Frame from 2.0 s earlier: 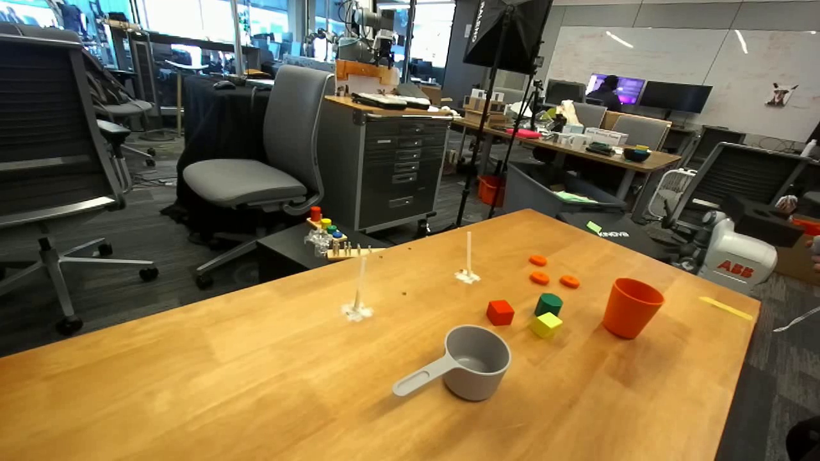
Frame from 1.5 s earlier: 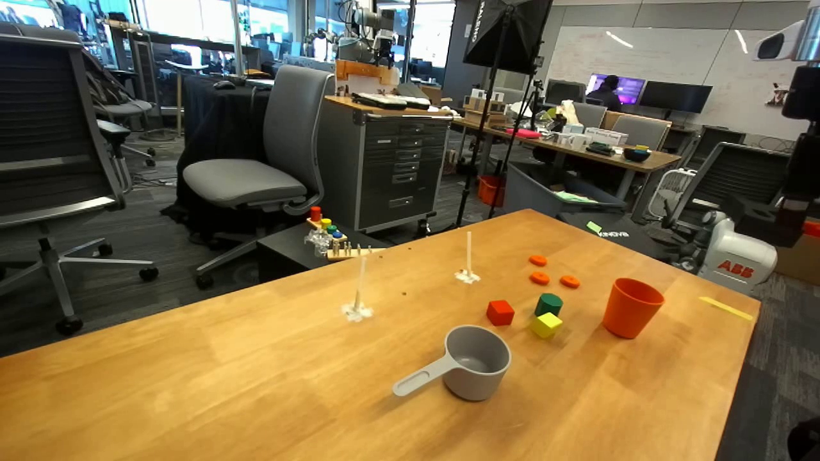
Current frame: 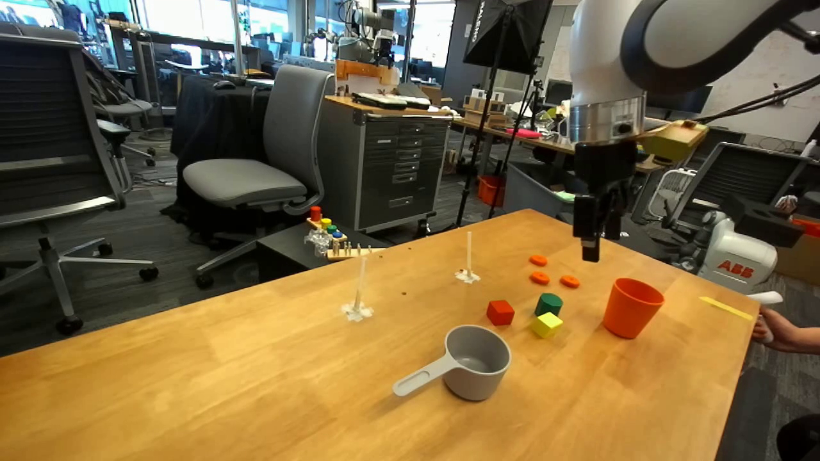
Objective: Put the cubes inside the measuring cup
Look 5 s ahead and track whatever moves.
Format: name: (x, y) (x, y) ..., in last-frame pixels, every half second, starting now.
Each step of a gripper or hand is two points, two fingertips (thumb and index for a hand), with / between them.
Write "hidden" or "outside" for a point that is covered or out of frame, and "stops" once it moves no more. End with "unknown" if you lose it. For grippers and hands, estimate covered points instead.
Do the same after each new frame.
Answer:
green cylinder block: (548, 306) (548, 306) (548, 306) (548, 306) (549, 306) (553, 305) (554, 305) (556, 298) (531, 271) (507, 244) (504, 295)
human hand: (762, 310)/(755, 321) (765, 320)/(754, 330) (768, 324)/(756, 334) (780, 330)/(765, 343) (790, 335)/(773, 348) (787, 337)/(770, 350) (787, 336)/(770, 349) (788, 301)/(770, 314) (794, 288)/(786, 302) (800, 274)/(803, 290) (802, 297)/(809, 313)
gripper: (611, 239)/(592, 260) (589, 265)/(566, 287) (562, 274)/(538, 296) (560, 287)/(536, 307) (576, 285)/(550, 303) (578, 289)/(553, 308) (576, 299)/(558, 313) (573, 298)/(562, 307) (561, 247)/(549, 254) (526, 229)/(517, 238) (524, 289)/(517, 302)

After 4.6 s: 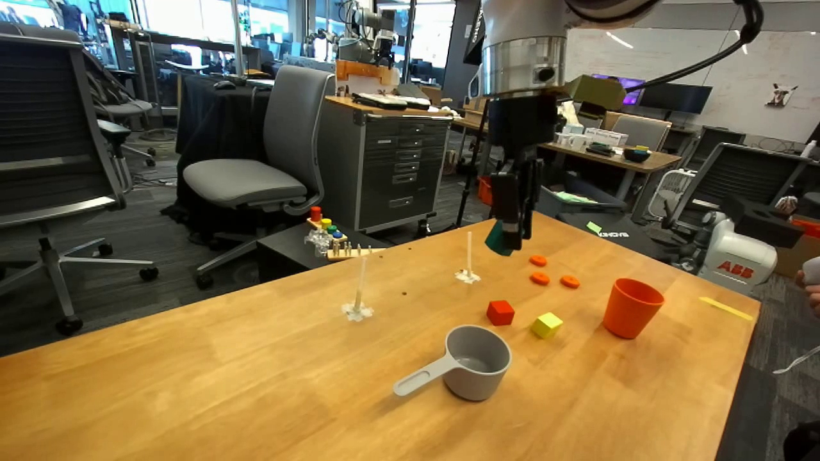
green cylinder block: (502, 238) (505, 307) (511, 337) (493, 343) (465, 360) stops
human hand: (801, 271)/(806, 288) (801, 301)/(809, 317) (787, 301)/(794, 315) (781, 300)/(789, 316) (785, 290)/(786, 308) (806, 287)/(780, 300) outside outside outside outside outside
gripper: (522, 238)/(513, 248) (527, 300)/(520, 314) (530, 329)/(525, 345) (517, 331)/(511, 348) (519, 313)/(505, 342) (550, 254)/(527, 278) (545, 256)/(520, 277) (515, 290)/(479, 299) (512, 304)/(473, 308) (510, 320)/(482, 321) (501, 313)/(485, 313)

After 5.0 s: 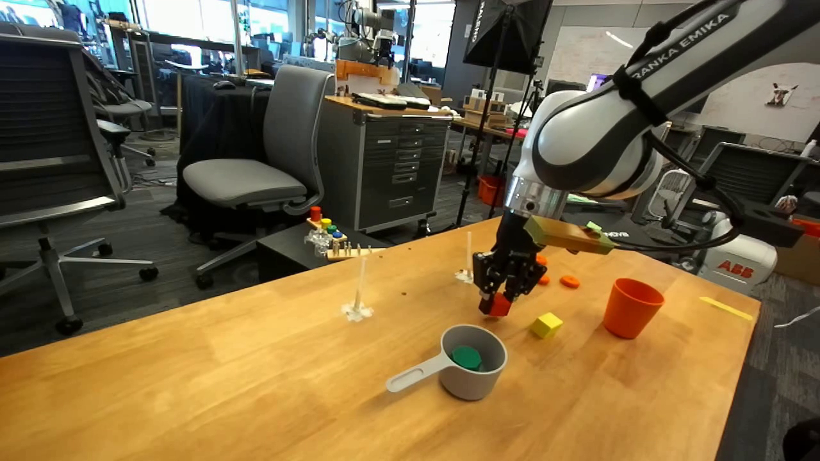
red cube: (497, 305) (453, 298) (441, 301) (448, 307) (453, 313) (490, 319) (527, 325) (509, 317) (490, 315) (461, 347) (461, 347)
gripper: (501, 313)/(485, 313) (455, 306)/(437, 306) (443, 311)/(424, 310) (451, 319)/(432, 318) (454, 327)/(435, 326) (516, 360)/(497, 363) (527, 334)/(510, 337) (513, 335)/(497, 339) (496, 312)/(476, 316) (500, 297)/(461, 302) (528, 294)/(486, 292)

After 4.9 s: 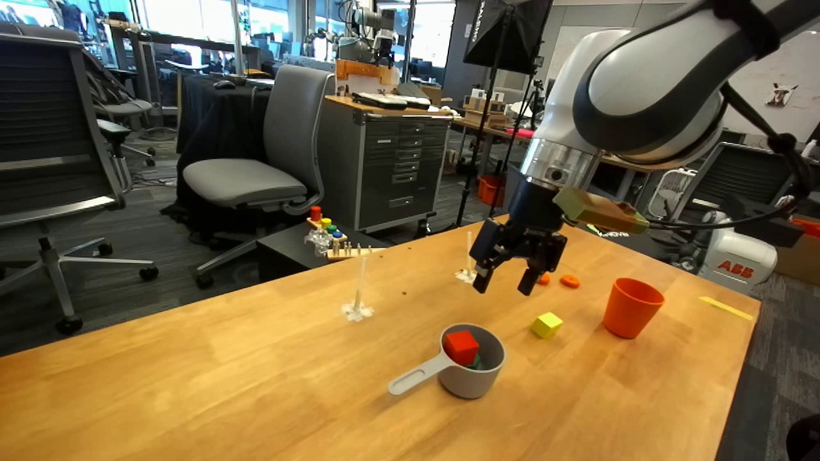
gripper: (521, 293)/(479, 292) (578, 310)/(535, 316) (587, 307)/(548, 322) (566, 316)/(530, 332) (539, 319)/(522, 325) (518, 312)/(516, 313) (528, 309)/(502, 315) (553, 310)/(510, 317) (583, 316)/(538, 322) (565, 320)/(522, 323) (547, 337)/(517, 340)

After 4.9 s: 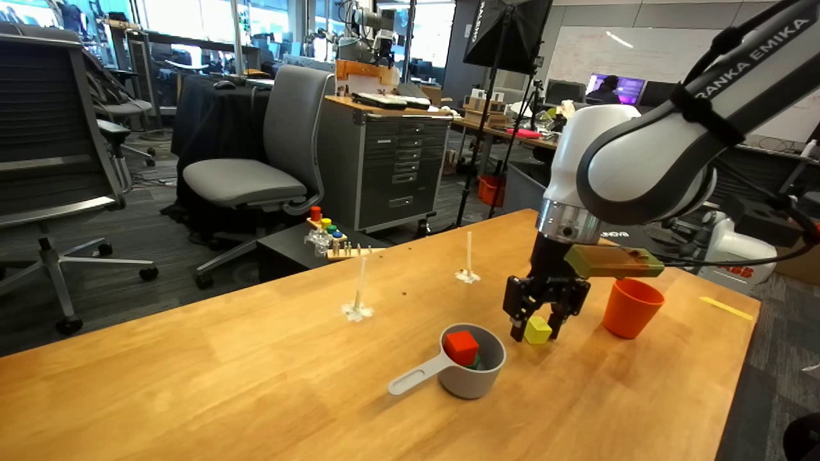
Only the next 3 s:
yellow cube: (537, 329) (529, 324) (502, 293) (483, 292) (484, 312) (486, 333) (488, 348)
gripper: (549, 336)/(516, 339) (533, 331)/(519, 332) (505, 300)/(490, 301) (483, 296)/(467, 298) (484, 317)/(468, 319) (488, 340)/(472, 343) (504, 332)/(467, 337)

